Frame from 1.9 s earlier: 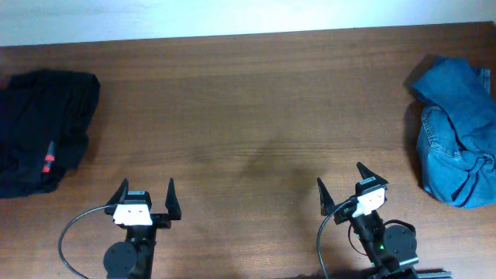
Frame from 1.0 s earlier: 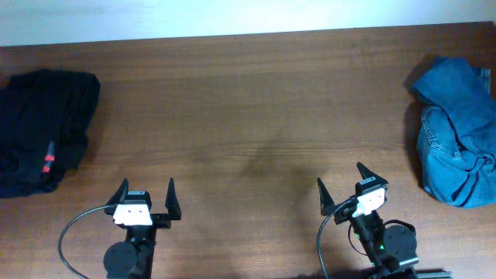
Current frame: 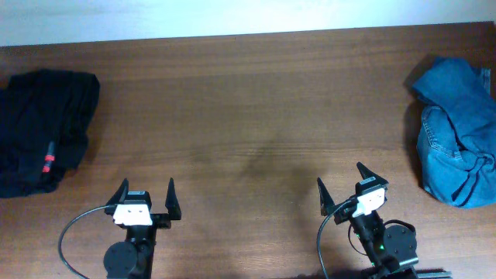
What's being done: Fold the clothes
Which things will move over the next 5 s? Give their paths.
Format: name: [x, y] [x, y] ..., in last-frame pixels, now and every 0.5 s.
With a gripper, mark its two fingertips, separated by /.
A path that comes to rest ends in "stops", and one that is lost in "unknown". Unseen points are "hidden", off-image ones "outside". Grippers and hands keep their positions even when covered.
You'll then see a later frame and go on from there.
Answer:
blue denim jeans: [459, 133] [459, 133] [459, 133] [459, 133] [459, 133] [459, 133] [459, 133] [459, 128] [435, 91] [391, 54] [385, 71]
robot's right gripper: [320, 178]/[357, 164] [320, 178]/[358, 164] [342, 169]/[383, 160] [406, 123]/[467, 130] [440, 85]/[492, 100] [441, 103]/[482, 120] [421, 112]/[454, 126] [434, 127]/[436, 128] [429, 65]/[429, 65] outside outside

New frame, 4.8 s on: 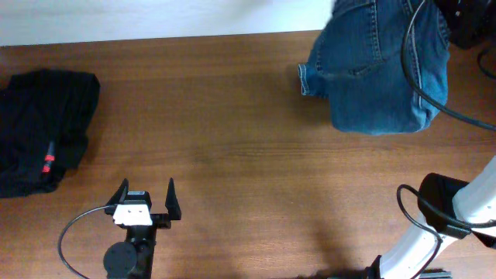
blue denim jeans: [381, 68] [389, 75] [366, 76] [305, 96] [276, 113] [258, 105] [250, 105] [250, 122] [250, 131] stops
robot's left gripper: [126, 180]/[168, 179] [126, 180]/[168, 179] [126, 180]/[168, 179] [133, 170]/[176, 176] [131, 169]/[178, 181] [127, 173]/[175, 185] [124, 172]/[173, 184] [123, 171]/[173, 184] [121, 171]/[172, 184] [132, 166]/[177, 176] [146, 151]/[185, 153]
robot's right gripper: outside [452, 2]/[453, 2] [387, 15]/[388, 15] [261, 64]/[261, 64] [192, 117]/[192, 117] [161, 81]/[161, 80] [167, 93]/[167, 92] [149, 138]/[150, 135] [146, 158]/[155, 123] [232, 74]/[263, 56] [315, 51]/[347, 55]

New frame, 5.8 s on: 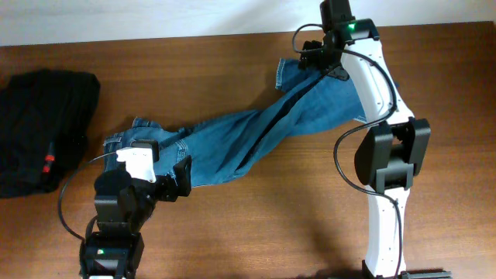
blue denim jeans: [250, 132] [250, 132] [250, 132] [250, 132] [250, 132] [250, 132] [239, 130] [239, 130] [243, 132] [248, 136] [251, 138]
robot's left gripper: [149, 156]/[187, 157] [149, 156]/[187, 157] [150, 161]/[187, 162] [152, 175]/[189, 174] stops
robot's right gripper: [304, 65]/[332, 72] [303, 59]/[330, 69] [295, 63]/[321, 71] [297, 71]/[317, 77] [299, 72]/[316, 78] [308, 78]/[308, 78] [314, 57]/[314, 57] [324, 63]/[325, 64] [337, 72]/[338, 72] [348, 86]/[348, 86] [354, 100]/[354, 100]

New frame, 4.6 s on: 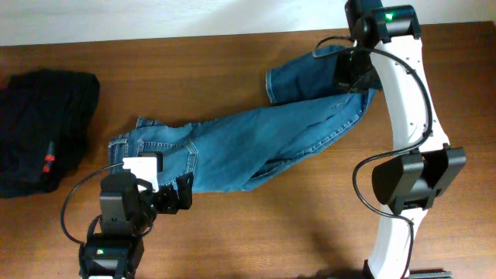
blue denim jeans: [249, 136] [251, 139] [254, 139] [261, 138] [266, 142] [271, 148] [276, 154] stops
robot's left gripper: [152, 175]/[189, 174] [152, 175]/[189, 174] [163, 188]/[198, 187] [168, 189]/[201, 188] [163, 167]/[198, 166] [163, 166]/[198, 166] [162, 167]/[196, 166] [163, 160]/[197, 159] [149, 150]/[186, 148] [143, 127]/[181, 124] [151, 103]/[185, 95]
robot's right gripper: [350, 90]/[351, 90] [354, 100]/[354, 100] [356, 99]/[356, 99] [361, 97]/[361, 97] [386, 107]/[386, 107] [368, 151]/[368, 151] [370, 181]/[370, 181] [366, 182]/[378, 186] [343, 142]/[377, 146] [336, 101]/[371, 97] [316, 74]/[348, 59]

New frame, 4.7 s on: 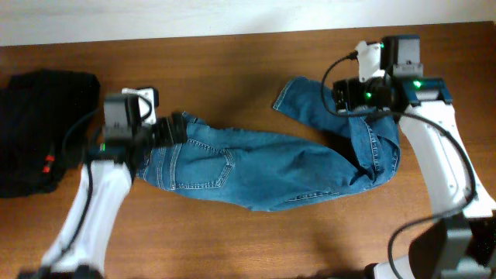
robot's left gripper: [148, 125]/[183, 119] [150, 106]/[184, 98] [149, 113]/[182, 106] [152, 117]/[185, 109] [153, 114]/[185, 107] [153, 124]/[186, 118] [169, 123]/[170, 123] [161, 120]/[170, 118] [157, 132]/[179, 114] [167, 139]/[177, 128] [153, 144]/[166, 128]
robot's right gripper: [331, 92]/[365, 83] [309, 78]/[339, 62] [302, 79]/[330, 61] [281, 93]/[305, 72] [283, 97]/[305, 77] [287, 97]/[308, 77] [295, 93]/[308, 80] [301, 86]/[302, 85] stops

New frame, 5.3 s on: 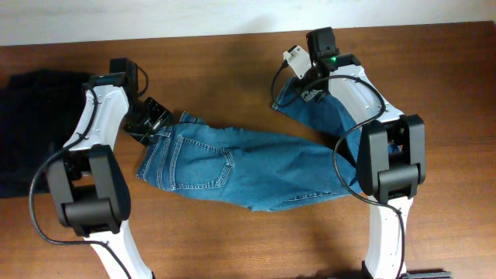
blue denim jeans: [274, 157] [274, 157] [274, 157] [266, 151] [257, 141] [261, 131] [264, 110] [256, 105] [259, 124] [262, 143] [263, 155]
robot's left gripper: [157, 141]/[171, 124] [157, 141]/[170, 126] [166, 135]/[166, 135] [153, 113]/[153, 113] [137, 103]/[137, 102] [117, 78]/[118, 78] [108, 43]/[108, 42] [92, 17]/[92, 16] [77, 16]/[78, 16] [92, 76]/[93, 76] [110, 104]/[110, 103]
robot's right gripper: [301, 85]/[302, 85] [301, 85]/[302, 85] [301, 85]/[302, 85] [301, 72]/[302, 71] [322, 34]/[322, 33] [416, 36]/[416, 36] [490, 49]/[490, 49] outside outside outside [490, 102]/[490, 103]

